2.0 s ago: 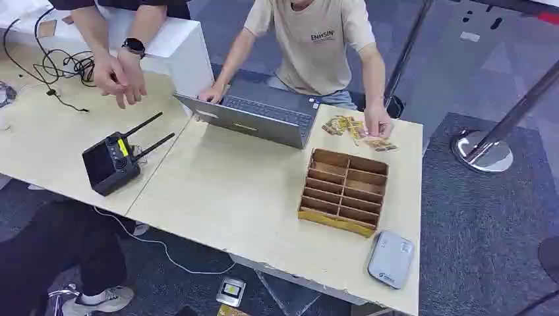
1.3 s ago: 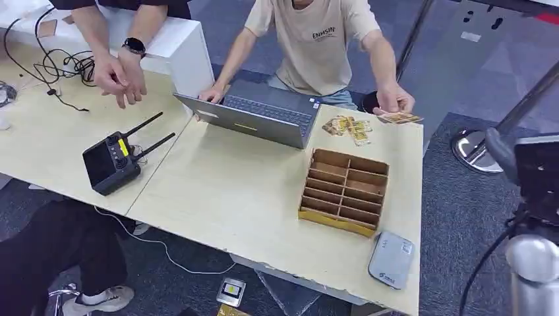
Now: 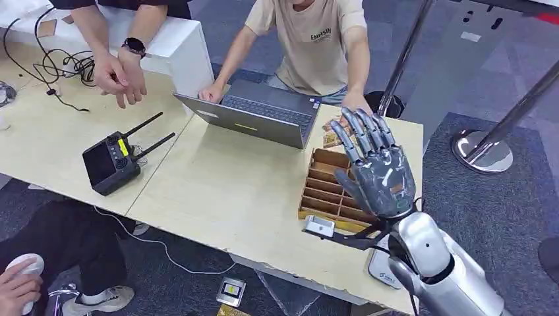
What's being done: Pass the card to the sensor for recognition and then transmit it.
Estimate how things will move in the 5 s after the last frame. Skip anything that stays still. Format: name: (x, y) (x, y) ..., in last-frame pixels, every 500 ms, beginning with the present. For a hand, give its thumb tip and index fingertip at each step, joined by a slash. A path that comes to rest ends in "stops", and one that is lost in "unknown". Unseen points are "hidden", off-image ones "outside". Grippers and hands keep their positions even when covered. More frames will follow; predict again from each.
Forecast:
yellow printed card: (338, 139) (343, 156) (348, 159) (362, 165) (376, 172) (390, 178) (416, 201) (425, 221) (420, 239) (409, 252) (407, 248)
pile of yellow cards: (342, 127) (342, 127) (341, 127) (341, 129) (341, 130) (341, 131) (336, 130) (334, 130) stops
robot hand: (338, 172)/(333, 122) (343, 173)/(335, 123) (346, 164)/(341, 150) (362, 169)/(360, 155) (379, 175)/(380, 159) (395, 180)/(399, 163) (420, 200)/(428, 181) (430, 220)/(438, 200) (425, 239)/(431, 221) (413, 253)/(419, 235) (411, 249)/(414, 233)
seated person's right hand (as seen): (327, 127)/(341, 134) (332, 144)/(347, 150) (335, 153)/(350, 155) (337, 141)/(349, 148) (339, 130)/(347, 140) (341, 119)/(345, 132) (334, 120)/(339, 131) (333, 119)/(337, 129) (330, 119)/(334, 130) (322, 121)/(327, 132) (325, 122)/(328, 131)
controller operator's hand: (10, 272)/(35, 260) (19, 276)/(46, 267) (17, 277)/(45, 269) outside outside outside outside outside outside outside outside

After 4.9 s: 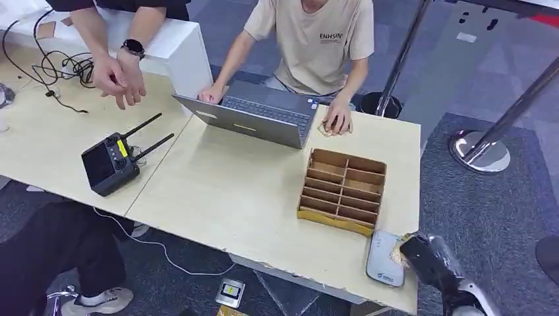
yellow printed card: (406, 250) (410, 240) (416, 233) (423, 214) (419, 187) (393, 173) (368, 160) (355, 154) (351, 154) (348, 152) (348, 143)
brown divided organizer box: (342, 192) (342, 192) (339, 191) (336, 190) (336, 192) (336, 196) (336, 200) stops
gray card reader: (386, 258) (388, 251) (382, 250) stops
white handheld controller: hidden hidden hidden hidden hidden hidden (31, 293) (32, 281) (34, 260) (38, 244) (52, 244)
robot hand: (411, 251)/(414, 234) (411, 243)/(416, 228) (417, 236)/(421, 222) (425, 218)/(432, 203) (423, 190)/(432, 174) (397, 177)/(403, 162) (371, 163)/(374, 150) (358, 158)/(359, 145) (353, 159)/(354, 146) (349, 157)/(350, 145) (347, 149)/(348, 135)
seated person's right hand (as seen): (325, 121)/(328, 131) (325, 122)/(328, 132) (325, 122)/(328, 131) (326, 121)/(329, 131) (334, 123)/(330, 135) (351, 127)/(333, 142) (368, 131)/(336, 149) (370, 137)/(336, 155) (362, 144)/(334, 159) (356, 149)/(332, 162) (352, 141)/(335, 155)
controller operator's hand: outside outside outside outside outside outside (18, 290)/(46, 286) (19, 280)/(47, 273) (20, 265)/(47, 252) (24, 252)/(50, 235) (38, 251)/(62, 234)

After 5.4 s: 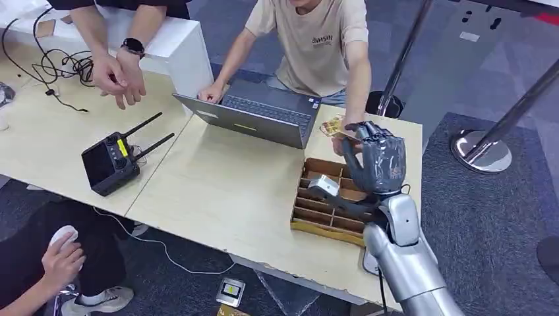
yellow printed card: (348, 135) (344, 109) (363, 124) (361, 123) (365, 120) (370, 115) (362, 113) (336, 127) (341, 128) (348, 124) (364, 123)
white handheld controller: (63, 244) (12, 269) hidden hidden hidden hidden hidden hidden hidden hidden hidden
robot hand: (345, 142)/(347, 127) (342, 151)/(386, 104) (413, 148)/(463, 110) (447, 179)/(491, 127) (464, 197)/(508, 139) (462, 199)/(503, 139) (463, 201)/(489, 138) (456, 204)/(483, 137) (452, 204)/(475, 136) (447, 205)/(473, 137) (428, 201)/(466, 138)
seated person's right hand (as seen): (349, 135)/(337, 150) (346, 106)/(341, 113) (368, 119)/(362, 125) (367, 118)/(361, 126) (367, 115)/(368, 123) (366, 111)/(372, 118) (360, 112)/(357, 121) (337, 120)/(343, 132) (343, 121)/(348, 133) (355, 118)/(352, 127) (365, 118)/(363, 128)
seated person's left hand (as seen): (214, 101)/(204, 100) (211, 88)/(204, 94) (254, 32)/(246, 31) (232, 64)/(224, 65) (218, 83)/(211, 86) stops
controller operator's hand: (50, 250)/(72, 233) (4, 276)/(24, 264) outside outside outside outside outside outside outside outside outside

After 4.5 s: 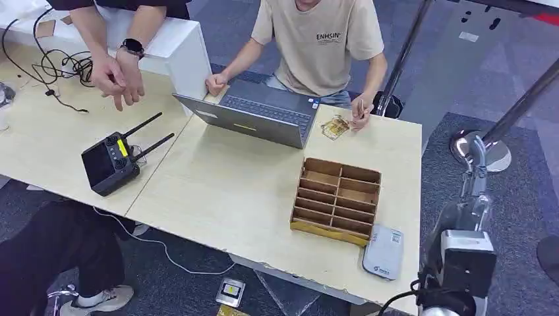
yellow printed card: (348, 124) (364, 123) (373, 123) (361, 168) (356, 204) (356, 210) (355, 210) (354, 215) stops
white handheld controller: hidden hidden hidden hidden hidden hidden hidden hidden (19, 307) (36, 309) (41, 312)
robot hand: (447, 205)/(473, 137) (428, 201)/(466, 138) (407, 196)/(460, 138) (389, 193)/(460, 137) (383, 192)/(456, 136) (374, 194)/(441, 142) (362, 200)/(420, 151) (351, 210)/(397, 160) (341, 221)/(378, 172) (338, 229)/(369, 182) (339, 229)/(360, 185)
seated person's right hand (as seen): (355, 118)/(352, 127) (365, 118)/(363, 128) (370, 117)/(371, 126) (359, 161)/(359, 169) (354, 205)/(359, 211) (343, 192)/(350, 198) (324, 156)/(325, 167) (327, 159)/(333, 166) (330, 140)/(338, 150) (331, 114)/(337, 129) (327, 123)/(336, 133)
leaning person's left hand (as seen): (123, 85)/(120, 93) (119, 84)/(115, 91) (109, 82)/(107, 91) (92, 83)/(96, 101) (89, 84)/(97, 102) (89, 83)/(98, 99) stops
leaning person's right hand (as seen): (104, 96)/(120, 111) (102, 96)/(119, 111) (100, 94)/(113, 110) (91, 88)/(94, 101) (86, 86)/(89, 95) stops

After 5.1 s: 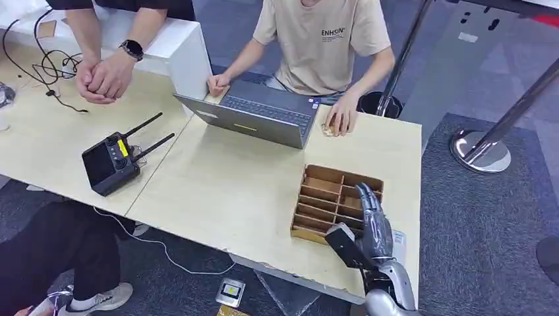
white handheld controller: (42, 313) (34, 310) (13, 308) (2, 313) hidden hidden hidden hidden hidden hidden hidden
robot hand: (339, 229)/(358, 185) (337, 228)/(356, 184) (339, 221)/(361, 177) (333, 210)/(367, 163) (361, 194)/(361, 181) (356, 197)/(366, 169) (352, 206)/(371, 164) (352, 220)/(373, 172) (355, 226)/(372, 180) (357, 232)/(370, 188) (365, 222)/(365, 206)
seated person's right hand (as seen): (327, 125)/(335, 134) (329, 126)/(335, 136) (322, 122)/(327, 134) (322, 123)/(326, 134) (322, 123)/(326, 134) (328, 130)/(331, 143) (333, 149)/(338, 160) (337, 169)/(346, 176) (342, 165)/(350, 172) (348, 161)/(355, 168) (348, 161)/(355, 168)

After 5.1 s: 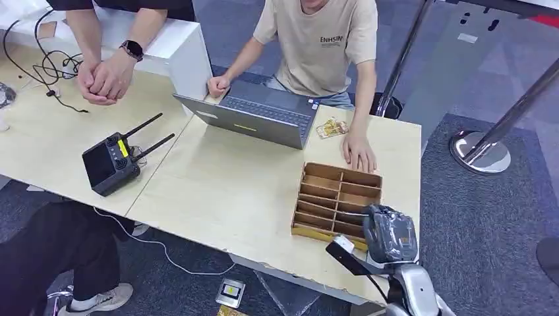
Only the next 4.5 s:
yellow printed card: (355, 214) (355, 214) (369, 200) (362, 204) stops
white handheld controller: hidden hidden (1, 297) hidden hidden hidden (7, 306) (10, 310) (16, 311) (19, 312)
robot hand: (366, 220)/(364, 210) (366, 219)/(363, 209) (374, 193)/(369, 185) (383, 158)/(376, 152) (377, 141)/(383, 122) (365, 168)/(400, 129) (360, 194)/(402, 147) (350, 199)/(380, 152) (343, 212)/(369, 166) (340, 215)/(363, 169)
seated person's right hand (as seen): (348, 161)/(355, 168) (348, 161)/(355, 168) (277, 55)/(272, 59) (279, 41)/(271, 48) (281, 37)/(272, 43) (281, 39)/(274, 44) (295, 50)/(291, 55) (343, 117)/(347, 130) (337, 121)/(343, 135) (337, 122)/(343, 135)

